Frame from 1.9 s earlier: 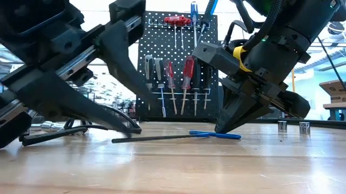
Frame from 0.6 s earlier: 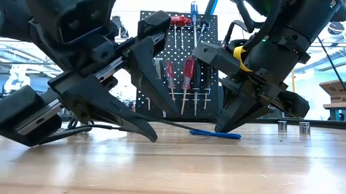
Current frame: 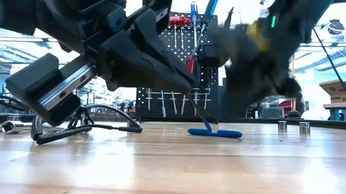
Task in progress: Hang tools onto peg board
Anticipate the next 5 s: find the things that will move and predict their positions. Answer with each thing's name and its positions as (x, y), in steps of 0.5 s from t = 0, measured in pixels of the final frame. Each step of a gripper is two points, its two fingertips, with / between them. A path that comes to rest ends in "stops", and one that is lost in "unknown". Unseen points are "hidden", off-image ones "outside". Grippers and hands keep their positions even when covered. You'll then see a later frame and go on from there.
blue T-handle hex key: (207, 112) (193, 67) (178, 47) (163, 26) (154, 13) hidden hidden hidden hidden hidden hidden
robot's left gripper: (188, 92)/(187, 93) (191, 28)/(191, 29) outside outside outside outside outside outside outside outside outside
robot's right gripper: (219, 116)/(221, 117) (237, 8)/(242, 16) outside outside outside outside outside outside outside outside outside

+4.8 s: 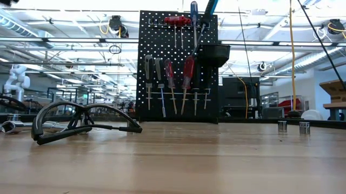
blue T-handle hex key: hidden hidden hidden (142, 9) (144, 20) (148, 22) (157, 14) (167, 7) (169, 10) (169, 12) (169, 14)
robot's left gripper: outside (122, 5)/outside outside (122, 4)/outside (122, 4)/outside (129, 2)/outside (124, 8)/outside (117, 23)/(118, 17) stops
robot's right gripper: outside outside outside (135, 13)/(135, 13) (136, 18)/(136, 18) (136, 27)/(136, 27) (145, 16)/(145, 16) (159, 17)/(159, 17) (163, 24)/(163, 24) (166, 27)/(166, 27) (168, 32)/(168, 32)

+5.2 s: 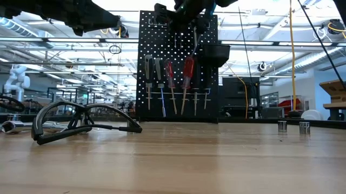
blue T-handle hex key: (169, 15) (168, 16) (167, 18) (167, 21) (167, 25) (167, 28) stops
robot's left gripper: (117, 24)/(118, 20) (117, 24)/(118, 20) (117, 25)/(118, 21) (117, 26)/(119, 23) (117, 26)/(119, 23) (117, 26)/(118, 23) (117, 26)/(118, 23) (118, 25)/(119, 21) (119, 23)/(118, 18) outside (98, 7)/outside
robot's right gripper: (169, 31)/(169, 31) (164, 26)/(164, 26) (164, 28)/(164, 28) (164, 32)/(164, 32) (164, 37)/(164, 37) (162, 39)/(165, 40) (163, 37)/(173, 37) (160, 35)/(172, 34) (207, 23)/(218, 29) (274, 0)/(285, 13) (319, 29)/(331, 35)

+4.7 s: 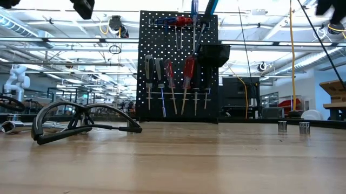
chrome socket: (15, 118) (15, 118) (15, 118) (15, 118) (15, 118) (15, 118) hidden hidden (70, 47) hidden hidden
robot's left gripper: outside (97, 12)/(92, 2) (83, 9)/outside (74, 59)/(71, 53) (35, 101)/(33, 100) (26, 118)/(20, 121) (21, 125)/(13, 130) (21, 125)/(19, 127) (61, 75)/(59, 75) outside outside
robot's right gripper: (317, 18)/(332, 24) (300, 39)/(307, 45) outside/(176, 7) (155, 28)/(169, 36) (155, 39)/(168, 45) (156, 39)/(169, 46) (156, 39)/(169, 46) (156, 39)/(169, 46) (157, 30)/(167, 35) outside outside

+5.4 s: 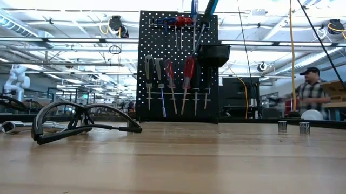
robot's left gripper: outside outside outside outside (96, 23)/(96, 14) (97, 9)/outside (97, 5)/outside (66, 36)/(52, 24) (71, 82)/(67, 79) (86, 109)/(84, 109) (94, 110)/(92, 109)
robot's right gripper: outside outside outside outside (205, 16)/(208, 17) (208, 36)/(211, 37) (209, 39)/(216, 40) (198, 26)/(206, 31) (183, 9)/(191, 20) (182, 12)/(189, 26) (182, 9)/(187, 24)

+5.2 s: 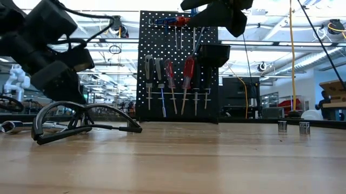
robot's left gripper: (94, 116)/(93, 115) (93, 126)/(91, 127) (102, 111)/(101, 111) outside outside outside outside outside outside outside outside
robot's right gripper: (182, 9)/(187, 24) (182, 9)/(187, 24) (182, 9)/(187, 24) outside/(178, 14) outside outside outside outside outside outside outside

